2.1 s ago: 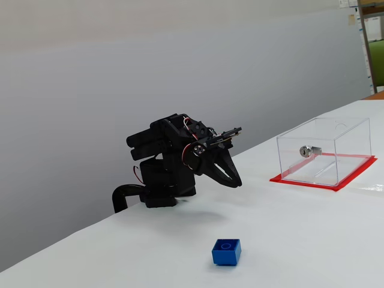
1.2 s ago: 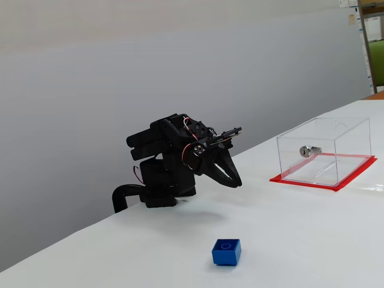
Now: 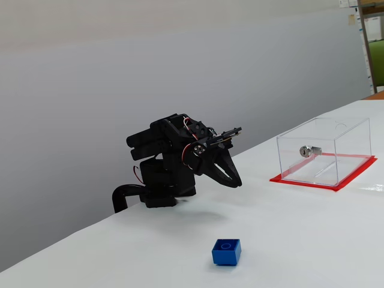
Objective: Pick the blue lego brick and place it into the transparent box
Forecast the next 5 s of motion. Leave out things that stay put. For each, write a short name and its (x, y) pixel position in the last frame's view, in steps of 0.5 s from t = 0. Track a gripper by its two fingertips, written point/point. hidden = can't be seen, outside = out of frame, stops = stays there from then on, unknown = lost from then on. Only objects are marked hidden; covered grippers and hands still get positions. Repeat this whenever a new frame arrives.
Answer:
black robot gripper: (236, 187)/(241, 185) (236, 187)/(241, 185) (236, 187)/(241, 185) (236, 187)/(241, 185) (236, 187)/(241, 185) (236, 187)/(241, 185) (236, 187)/(241, 185) (237, 186)/(242, 184) (241, 184)/(245, 182) (213, 196)/(217, 195) (195, 202)/(200, 202)

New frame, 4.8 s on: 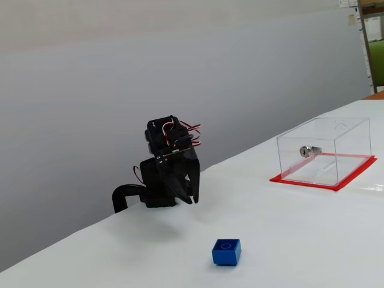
black robot gripper: (191, 203)/(196, 203) (201, 201)/(206, 200) (205, 193)/(210, 192) (204, 176)/(209, 175) (207, 165)/(213, 164) (213, 168)/(220, 168) (220, 182)/(228, 182) (203, 206)/(231, 197) (200, 227)/(234, 219) (201, 237)/(237, 230) (202, 246)/(241, 240)

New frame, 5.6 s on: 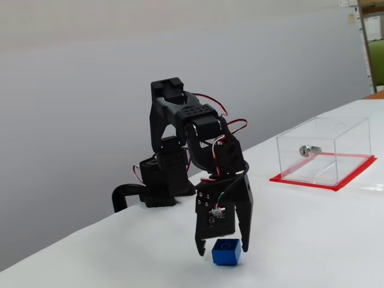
blue lego brick: (226, 252) (230, 251) (232, 251) (237, 235) (248, 196) (269, 139) (291, 107) (304, 91) (312, 90) (317, 105) (319, 125)
black robot gripper: (202, 256)/(245, 251) (214, 256)/(246, 251) (219, 256)/(246, 251) (223, 241)/(250, 234) (235, 203)/(262, 191) (257, 148)/(281, 132) (286, 114)/(297, 98) (303, 95)/(308, 85) (314, 92)/(315, 86) (321, 107)/(321, 103) (322, 113)/(321, 108)

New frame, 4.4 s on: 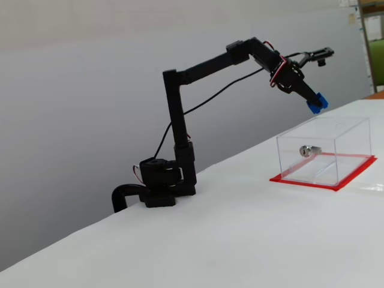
blue lego brick: (317, 103) (318, 118) (321, 153) (332, 160) stops
black robot gripper: (320, 106)/(320, 101) (321, 113)/(321, 109) (324, 115)/(321, 108) (324, 103)/(322, 98) (318, 78)/(317, 75) (292, 73)/(294, 71) (263, 88)/(266, 85) (253, 122)/(257, 119) (243, 156)/(247, 154) (235, 183)/(239, 182) (235, 185)/(239, 183)

